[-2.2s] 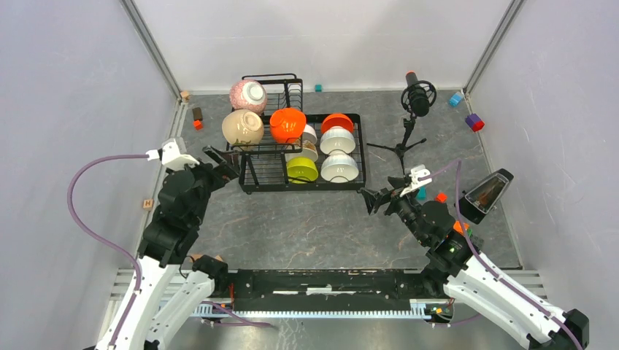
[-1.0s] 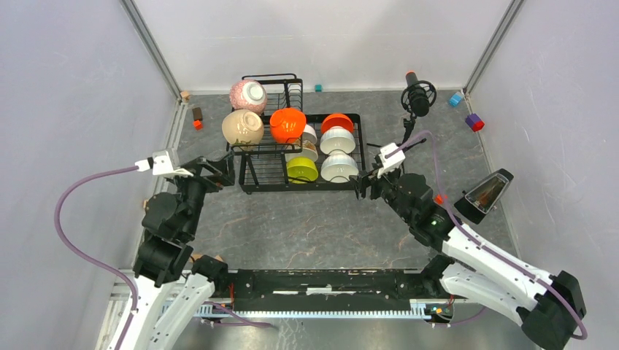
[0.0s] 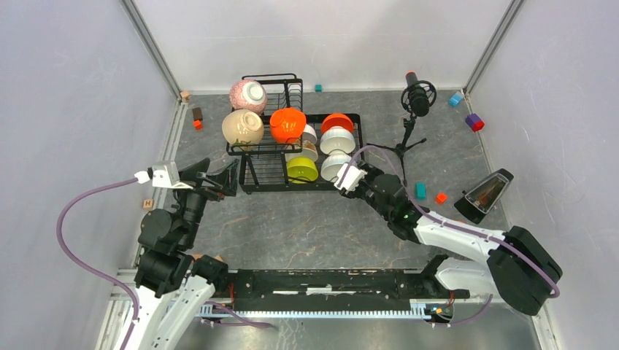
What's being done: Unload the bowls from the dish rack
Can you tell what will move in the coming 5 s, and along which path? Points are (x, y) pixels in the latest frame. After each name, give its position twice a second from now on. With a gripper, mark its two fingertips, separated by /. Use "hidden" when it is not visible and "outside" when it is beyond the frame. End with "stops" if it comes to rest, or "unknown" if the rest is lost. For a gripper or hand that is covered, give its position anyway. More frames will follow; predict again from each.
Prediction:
white bowl: (339, 168) (339, 168) (339, 168) (339, 168) (340, 168) (340, 167) (347, 163) (353, 156) (357, 148) (349, 171) (348, 204)
robot's left gripper: (210, 157)/(237, 157) (209, 157)/(235, 158) (207, 158)/(234, 158) (209, 158)/(235, 158) (209, 158)/(236, 159) (210, 158)/(236, 159) (210, 158)/(236, 159) (210, 158)/(236, 159) (208, 158)/(234, 158) (207, 158)/(234, 157) (224, 157)/(250, 158)
robot's right gripper: (348, 177)/(359, 162) (350, 171)/(356, 159) (350, 164)/(355, 155) (350, 160)/(352, 156) (351, 161)/(352, 160) (353, 162)/(353, 161) (362, 155)/(362, 154) (367, 150)/(367, 150) (373, 141)/(373, 141) (369, 156)/(369, 156) (363, 194)/(363, 194)

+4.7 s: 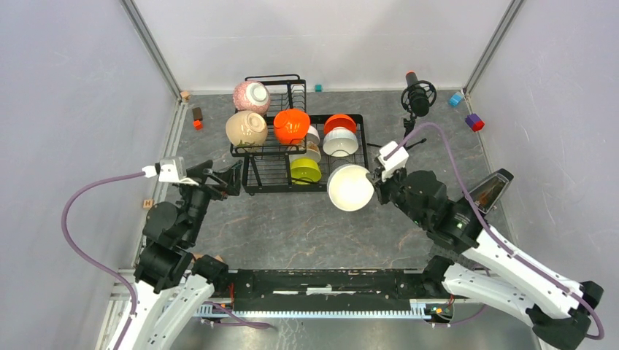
white bowl: (349, 187) (347, 219) (349, 229) (350, 226) (350, 229) (351, 230) (351, 230) (350, 232) (348, 233) (333, 210) (284, 153)
robot's left gripper: (213, 159)/(240, 159) (235, 159)/(259, 162) (255, 177)/(280, 183) (291, 189)/(322, 202) (305, 211)/(334, 223) (317, 219)/(342, 230) (321, 221)/(339, 228) (327, 223)/(329, 224) (329, 226)/(329, 226) (314, 200)/(314, 200) (259, 143)/(259, 143)
robot's right gripper: (368, 173)/(368, 173) (361, 206)/(361, 206) (361, 216)/(361, 216) (364, 214)/(364, 214) (362, 215)/(362, 215) (362, 216)/(362, 216) (363, 217)/(363, 217) (363, 218)/(363, 218) (353, 226)/(369, 211) (362, 207)/(385, 189) (358, 217)/(379, 199)

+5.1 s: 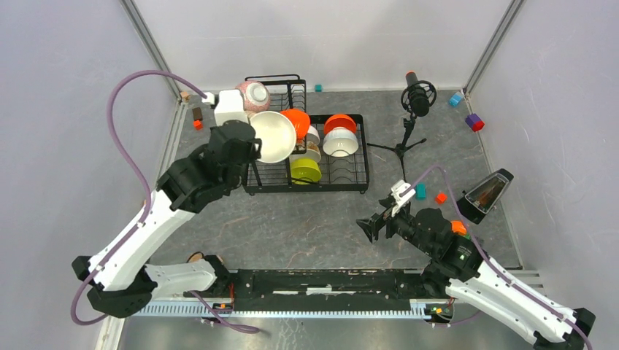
white bowl: (271, 137) (233, 138) (195, 138) (193, 145) (199, 151) (202, 153) (205, 154) stops
robot's left gripper: (247, 135)/(247, 135) (186, 120)/(186, 120) (168, 147)/(168, 147) (185, 168)/(185, 168) (193, 167)/(193, 167) (200, 167)/(200, 167) (198, 166)/(198, 166) (198, 171)/(200, 168) (190, 173)/(201, 153) (176, 136)/(194, 112) (201, 135)/(230, 128)
robot's right gripper: (357, 220)/(377, 202) (354, 227)/(373, 210) (355, 224)/(376, 208) (359, 220)/(381, 207) (366, 214)/(391, 204) (370, 211)/(395, 202) (370, 211)/(395, 202) (370, 211)/(395, 202) (370, 211)/(395, 202) (365, 210)/(390, 200) (350, 182)/(376, 170)

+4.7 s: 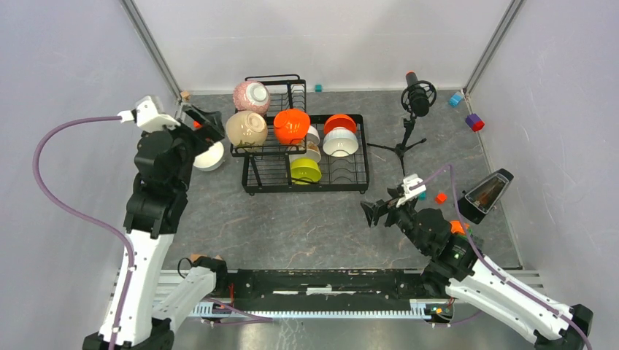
robot's left gripper: (191, 127)/(217, 112) (201, 148)/(229, 144) (202, 160)/(230, 157) (193, 164)/(221, 162) stops
robot's right gripper: (361, 201)/(386, 190) (346, 173)/(374, 161) (355, 160)/(382, 150) (348, 153)/(366, 138) (348, 154)/(359, 137) (350, 145)/(361, 131) (353, 139)/(359, 132) (354, 136)/(357, 133) stops

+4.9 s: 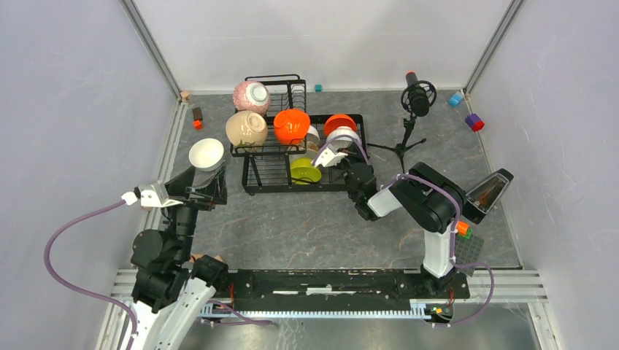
white bowl: (343, 141) (346, 142) (349, 142) (351, 137) (352, 129) (356, 119) (355, 126) (349, 163) (347, 189) (346, 215) (347, 225)
robot's left gripper: (195, 165)/(223, 164) (195, 165)/(223, 164) (195, 165)/(223, 164) (195, 165)/(222, 164) (194, 165)/(221, 163) (191, 166)/(219, 163) (191, 166)/(218, 163) (193, 164)/(221, 161) (203, 162)/(231, 159) (228, 170)/(254, 169) (241, 190)/(265, 189)
robot's right gripper: (355, 137)/(355, 137) (361, 134)/(361, 134) (361, 134)/(361, 134) (362, 130)/(362, 130) (364, 122)/(364, 122) (372, 115)/(372, 115) (378, 119)/(378, 119) (370, 152)/(370, 152) (371, 176)/(371, 176) (364, 204)/(364, 204) (363, 219)/(363, 219)

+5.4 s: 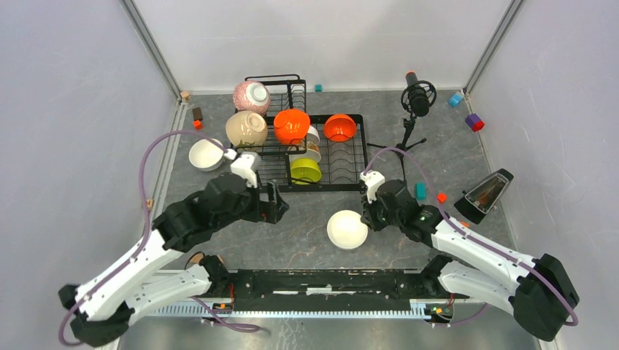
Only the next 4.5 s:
white bowl: (347, 230) (347, 230) (347, 230) (347, 230) (346, 230) (344, 231) (336, 227) (310, 181) (263, 131) (206, 94)
robot's left gripper: (261, 201)/(287, 205) (283, 207)/(312, 214) (310, 224)/(339, 226) (319, 231)/(341, 229) (321, 231)/(334, 228) (325, 231)/(325, 231) (320, 233)/(320, 233) (295, 184)/(295, 184) (250, 122)/(250, 122) (186, 98)/(186, 98)
robot's right gripper: (361, 219)/(363, 218) (359, 221)/(372, 213) (368, 214)/(386, 209) (369, 212)/(386, 207) (367, 214)/(383, 210) (366, 215)/(381, 209) (369, 211)/(385, 205) (368, 212)/(384, 205) (364, 217)/(379, 209) (362, 219)/(377, 210)

